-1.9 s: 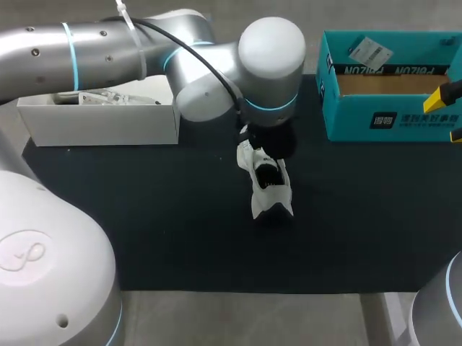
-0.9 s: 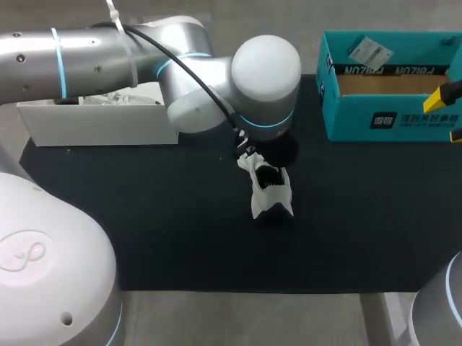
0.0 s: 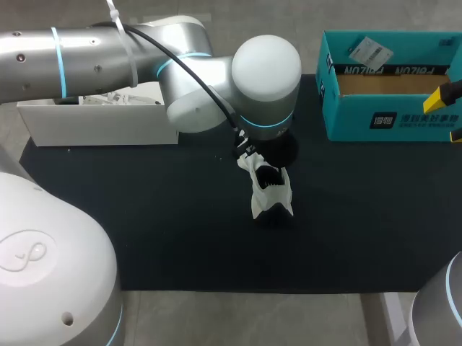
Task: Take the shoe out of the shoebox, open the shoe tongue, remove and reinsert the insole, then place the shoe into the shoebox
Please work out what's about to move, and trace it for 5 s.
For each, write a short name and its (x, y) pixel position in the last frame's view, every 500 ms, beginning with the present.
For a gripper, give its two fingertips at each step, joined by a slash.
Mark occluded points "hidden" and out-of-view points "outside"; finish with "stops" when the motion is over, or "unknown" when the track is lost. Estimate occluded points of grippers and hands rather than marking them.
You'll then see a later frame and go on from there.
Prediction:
white sneaker with black logo: (266, 175) (266, 175) (266, 175) (266, 175) (266, 175) (266, 175) (266, 171) (266, 151) (266, 131) (268, 98) (269, 71)
robot's left gripper: (263, 150)/(263, 150) (261, 148)/(261, 148) (264, 148)/(264, 148) (270, 168)/(270, 168) (269, 174)/(273, 197) (276, 187)/(281, 219) (270, 193)/(275, 222) (273, 206)/(274, 213) (276, 177)/(276, 181) (285, 138)/(285, 142) (280, 106)/(280, 111)

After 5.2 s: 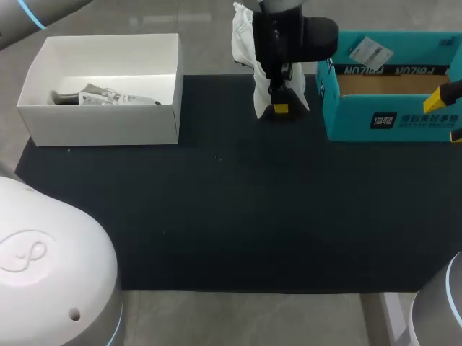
white sneaker with black logo: (269, 63) (251, 51) (232, 39) (178, 16) (126, 8) (100, 9) (101, 8) (82, 3) (74, 1) (70, 1) (75, 1)
robot's left gripper: (283, 105)/(282, 110) (282, 105)/(281, 110) (249, 82)/(249, 86) (194, 50)/(194, 54) (140, 34)/(140, 38) (117, 33)/(118, 36) (118, 31)/(119, 34) (91, 24)/(91, 27) (72, 19)/(71, 22) (55, 18)/(53, 20) (59, 12)/(56, 15)

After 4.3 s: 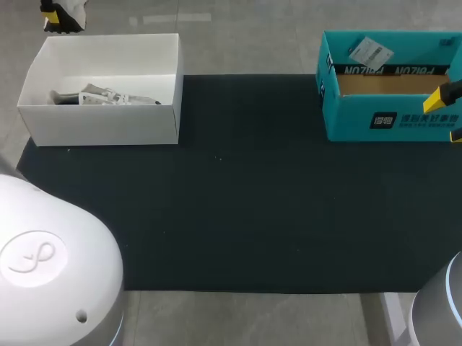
white sneaker with black logo: (69, 1) (73, 1) (77, 1) (81, 1) (84, 1) (85, 1) (93, 2) (96, 10) (97, 19) (97, 29) (101, 41)
robot's left gripper: (58, 18)/(56, 21) (55, 16)/(53, 18) (58, 9)/(54, 11) (56, 12)/(52, 14) (56, 11)/(51, 13) (54, 11)/(49, 13) (54, 4)/(49, 4) (45, 6)/(41, 5) (46, 7)/(42, 5) (45, 18)/(41, 16) (55, 35)/(50, 34)

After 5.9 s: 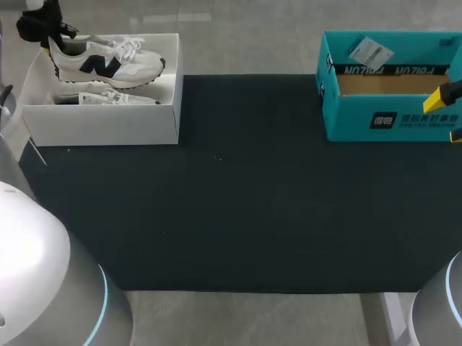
white sneaker with black logo: (108, 62) (111, 70) (111, 71) (113, 72) (115, 77) (116, 82) stops
robot's left gripper: (58, 58)/(54, 56) (65, 70)/(61, 69) (65, 74)/(61, 73) (66, 72)/(62, 71) (72, 81)/(66, 80) (79, 70)/(54, 65) (75, 63)/(47, 60) (75, 63)/(47, 60) (69, 67)/(41, 65) (69, 88)/(38, 88) (70, 92)/(38, 91)

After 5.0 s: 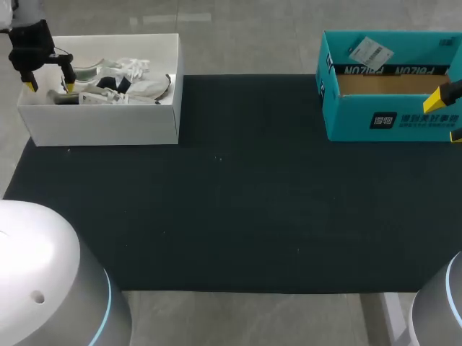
white sneaker with black logo: (105, 107) (105, 107) (105, 107) (105, 107) (105, 107) (106, 103) (106, 99) (100, 87) (93, 71) (88, 53) (87, 50)
robot's left gripper: (70, 92)/(38, 91) (68, 98)/(36, 98) (70, 101)/(38, 103) (70, 102)/(43, 103) (65, 107)/(47, 107) (65, 111)/(47, 111) (58, 110)/(52, 109) (50, 98)/(48, 98) (36, 70)/(33, 69) (30, 48)/(27, 48) (29, 50)/(26, 49)

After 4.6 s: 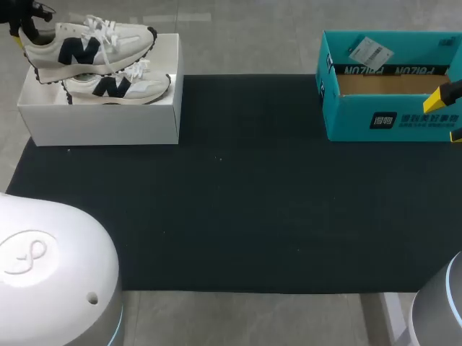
white sneaker with black logo: (87, 49) (88, 50) (95, 53) (123, 63) (165, 80) (224, 107) (263, 125) (273, 142) (277, 182) (275, 196) (281, 200)
robot's left gripper: (29, 48)/(26, 47) (29, 50)/(26, 49) (33, 51)/(30, 51) (52, 58)/(49, 57) (94, 80)/(90, 79) (155, 106)/(151, 105) (195, 122)/(191, 121) (202, 136)/(198, 135) (213, 175)/(210, 174) (213, 189)/(210, 188) (220, 193)/(217, 192)

